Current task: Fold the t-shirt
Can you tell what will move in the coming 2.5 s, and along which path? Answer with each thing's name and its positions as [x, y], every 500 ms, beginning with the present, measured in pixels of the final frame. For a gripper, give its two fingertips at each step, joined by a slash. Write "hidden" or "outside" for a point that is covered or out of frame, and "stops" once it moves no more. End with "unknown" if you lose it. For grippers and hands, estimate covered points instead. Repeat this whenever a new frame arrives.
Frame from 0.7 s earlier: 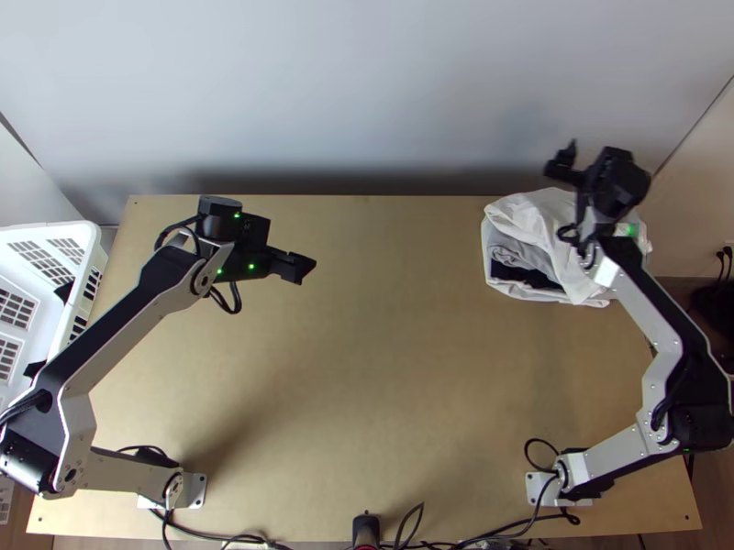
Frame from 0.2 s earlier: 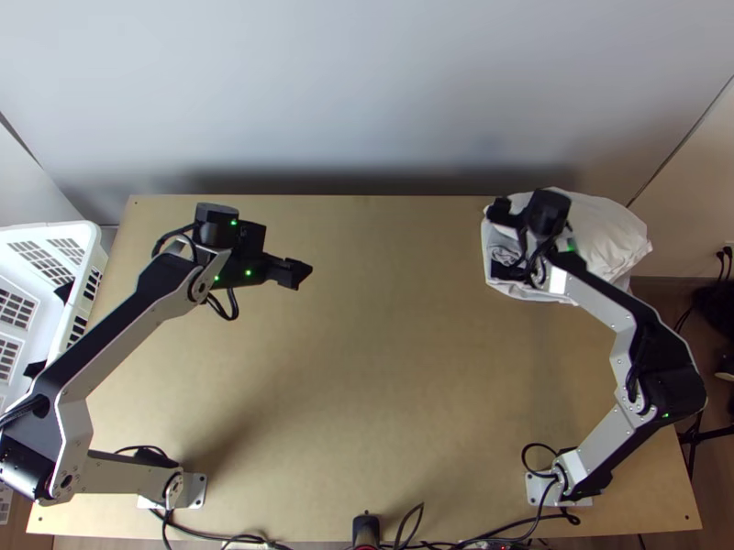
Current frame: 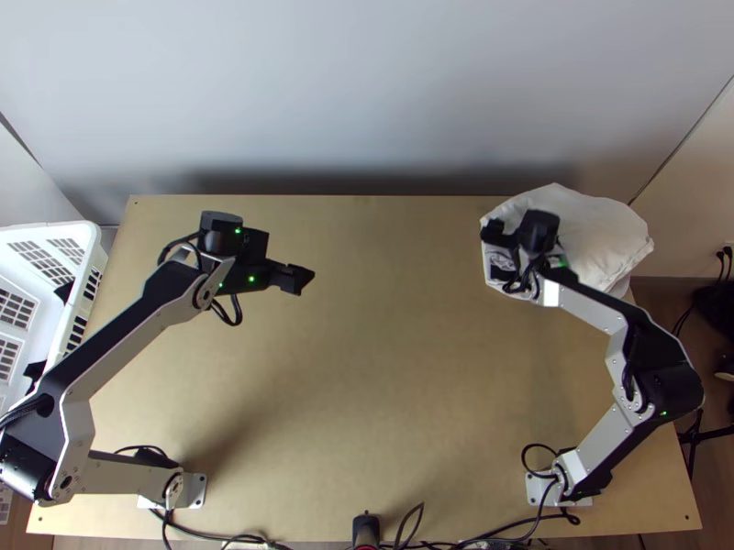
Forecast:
robot's left gripper: [285, 270]/[316, 279] [286, 273]/[317, 281] [233, 249]/[268, 254] [154, 300]/[194, 301] [156, 336]/[195, 334] [153, 343]/[191, 338]
robot's right gripper: [490, 220]/[526, 228] [498, 200]/[539, 206] [547, 187]/[601, 192] [548, 284]/[600, 282] [523, 329]/[567, 325] [519, 342]/[558, 346]

